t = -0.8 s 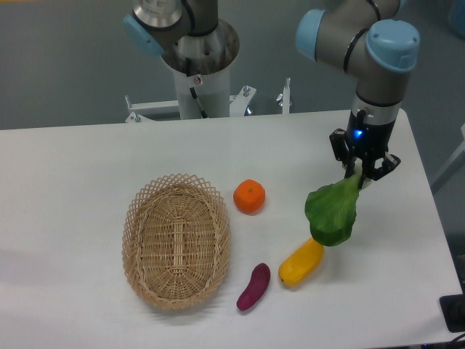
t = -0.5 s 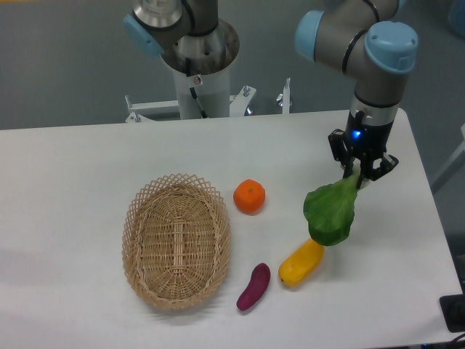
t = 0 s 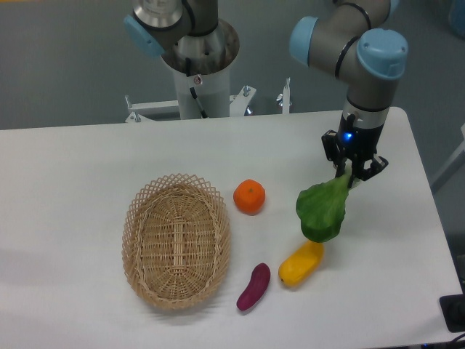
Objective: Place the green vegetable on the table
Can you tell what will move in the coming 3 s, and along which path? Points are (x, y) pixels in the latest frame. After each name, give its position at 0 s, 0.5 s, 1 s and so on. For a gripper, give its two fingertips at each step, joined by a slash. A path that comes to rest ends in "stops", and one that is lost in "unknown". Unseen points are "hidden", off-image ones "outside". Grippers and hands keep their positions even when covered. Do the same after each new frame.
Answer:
green leafy bok choy: (324, 207) (316, 202) (308, 196) (314, 201) stops
gripper: (353, 184)/(340, 176) (344, 182)/(332, 173) (338, 179)/(328, 169) (345, 187)/(320, 162) (371, 178)/(339, 156) (411, 161)/(372, 142) (430, 130)/(393, 107)

